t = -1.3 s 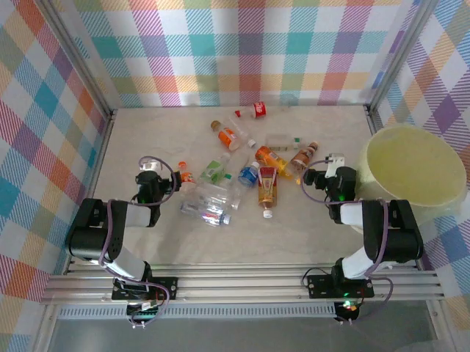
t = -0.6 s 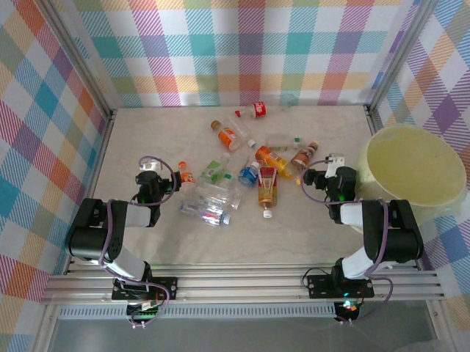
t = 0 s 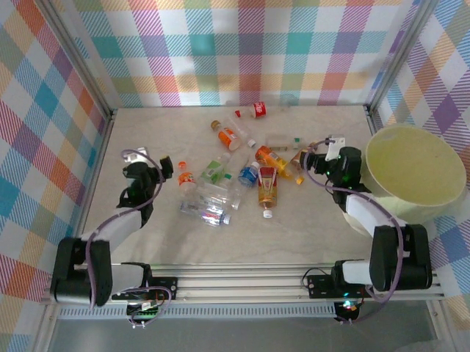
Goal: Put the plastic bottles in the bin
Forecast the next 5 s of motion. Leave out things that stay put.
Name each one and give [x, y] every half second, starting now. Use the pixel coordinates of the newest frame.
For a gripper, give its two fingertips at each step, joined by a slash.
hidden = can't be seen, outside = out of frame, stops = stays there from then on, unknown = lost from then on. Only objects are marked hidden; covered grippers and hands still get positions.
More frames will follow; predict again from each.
amber tea bottle with red label: [267, 190] [268, 190] [268, 190] [269, 190] [277, 160] [346, 135] [400, 135] [400, 154] [387, 156] [381, 163] [377, 167]
robot's left gripper: [137, 164]/[162, 158] [146, 191]/[163, 172] [159, 208]/[174, 188] [165, 209]/[182, 190] [194, 179]/[211, 167] [209, 172]/[227, 162] [205, 173]/[224, 162] [196, 178]/[215, 164] [193, 183]/[211, 167] [186, 189]/[206, 173] [181, 194]/[200, 177]
robot's right gripper: [304, 152]/[329, 151] [269, 156]/[288, 152] [256, 177]/[280, 179] [260, 182]/[277, 184] [267, 153]/[283, 152] [337, 108]/[357, 110] [415, 122]/[433, 134] [396, 146]/[407, 158] [381, 141]/[391, 155] [377, 143]/[389, 161] [385, 135]/[401, 156]

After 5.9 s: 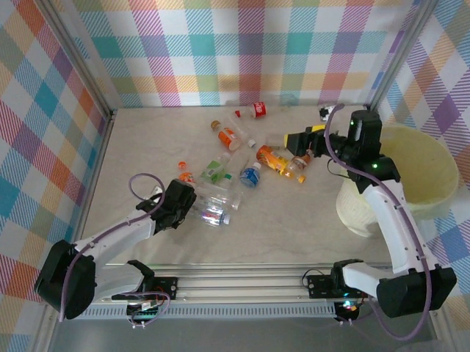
clear bottle with purple label: [205, 213] [205, 212] [201, 210] [201, 192] [225, 162] [250, 158] [259, 158] [281, 145] [333, 121] hidden hidden
robot's left gripper: [176, 214]/[187, 196] [183, 214]/[191, 199] [181, 213]/[186, 202] [173, 187]/[178, 180] [216, 137]/[223, 136] [253, 131]/[258, 134] [257, 131]/[262, 135] [252, 126]/[266, 130] [225, 147]/[245, 141] [211, 168]/[231, 155] [197, 179]/[217, 163]
robot's right gripper: [286, 136]/[306, 130] [268, 145]/[286, 134] [265, 147]/[283, 136] [259, 153]/[275, 143] [244, 165]/[255, 154] [245, 159]/[252, 151] [249, 157]/[254, 153] [266, 144]/[274, 143] [322, 113]/[335, 113] [372, 108]/[389, 112] [390, 136]/[407, 142]

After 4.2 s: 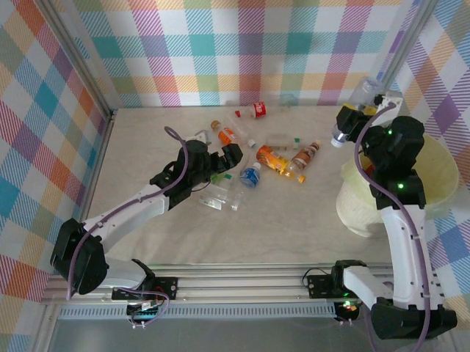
amber tea bottle with red label: [377, 171] [377, 172] [377, 173] [380, 178] [383, 183] hidden [386, 185] stops
robot's left gripper: [218, 159]/[239, 150] [205, 173]/[225, 159] [194, 183]/[214, 166] [192, 192]/[212, 176] [193, 194]/[213, 177] [189, 199]/[207, 181] [183, 203]/[199, 183] [192, 196]/[207, 174] [197, 199]/[210, 179] [200, 197]/[209, 183] [196, 196]/[203, 186]
robot's right gripper: [345, 105]/[360, 106] [383, 115]/[400, 120] [388, 148]/[406, 155] [380, 158]/[401, 168] [377, 150]/[404, 162] [346, 135]/[379, 141] [284, 148]/[309, 139] [264, 164]/[284, 154] [266, 169]/[286, 159] stops

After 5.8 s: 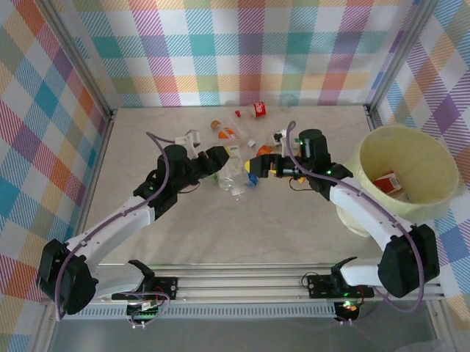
clear square bottle with white label: [231, 163] [238, 146] [243, 136] [246, 137] [271, 136] [330, 128] [381, 130] [414, 146] [425, 160] [415, 169] hidden
robot's left gripper: [219, 154]/[227, 150] [231, 131]/[232, 127] [234, 124]/[233, 119] [236, 130]/[237, 120] [229, 136]/[239, 126] [227, 142]/[245, 133] [208, 155]/[230, 144] [204, 158]/[227, 147] [189, 164]/[213, 151] [176, 176]/[199, 162] [168, 183]/[190, 168]
robot's right gripper: [246, 166]/[260, 164] [240, 148]/[244, 151] [240, 136]/[239, 139] [242, 140]/[244, 143] [265, 138]/[273, 138] [317, 133]/[333, 131] [372, 130]/[393, 130] [412, 150]/[431, 155] [417, 168]/[434, 176] [409, 166]/[437, 179] [378, 148]/[412, 158]

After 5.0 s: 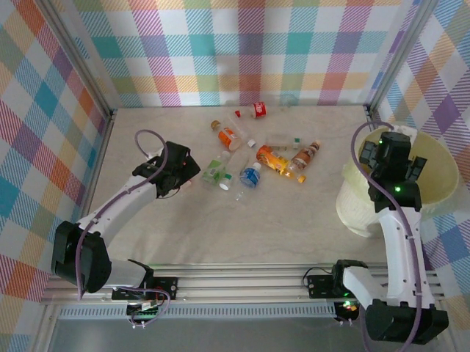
small bottle with orange cap: [183, 177] [183, 177] [183, 177] [183, 177] [183, 176] [184, 170] [199, 150] [224, 141] [238, 137] [251, 133] [269, 131]
robot's left gripper: [168, 183]/[190, 168] [164, 186]/[185, 169] [164, 183]/[186, 171] [171, 169]/[193, 165] [178, 177]/[193, 175] [177, 174]/[190, 171] [200, 150]/[210, 145] [229, 136]/[236, 132] [251, 129]/[256, 126] [257, 128]/[261, 125] [259, 128]/[263, 126]
robot's right gripper: [377, 147]/[411, 158] [315, 136]/[347, 134] [291, 141]/[319, 134] [292, 143]/[319, 136] [289, 147]/[315, 138] [284, 152]/[308, 143] [278, 151]/[298, 143] [267, 157]/[283, 150] [251, 160]/[262, 151] [248, 150]/[256, 144] [250, 149]/[257, 145]

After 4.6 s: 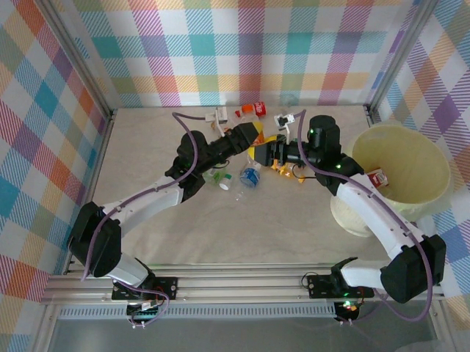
small bottle with orange cap: [254, 133] [273, 131] [292, 129] [321, 132] [367, 142] [403, 150] hidden hidden hidden hidden hidden
robot's left gripper: [258, 128]/[262, 126] [259, 129]/[264, 126] [234, 128]/[252, 124] [213, 131]/[235, 126] [209, 140]/[231, 132] [189, 159]/[213, 148] [183, 173]/[205, 159] [190, 175]/[211, 163] [189, 174]/[214, 167] [189, 172]/[214, 174] [196, 168]/[218, 175]
robot's right gripper: [248, 150]/[256, 145] [250, 150]/[257, 146] [270, 152]/[281, 149] [323, 134]/[340, 131] [381, 145]/[400, 146] [390, 166]/[407, 169] [384, 171]/[413, 178] [377, 164]/[412, 174] [359, 152]/[392, 163] [326, 143]/[349, 147] [324, 142]/[346, 145]

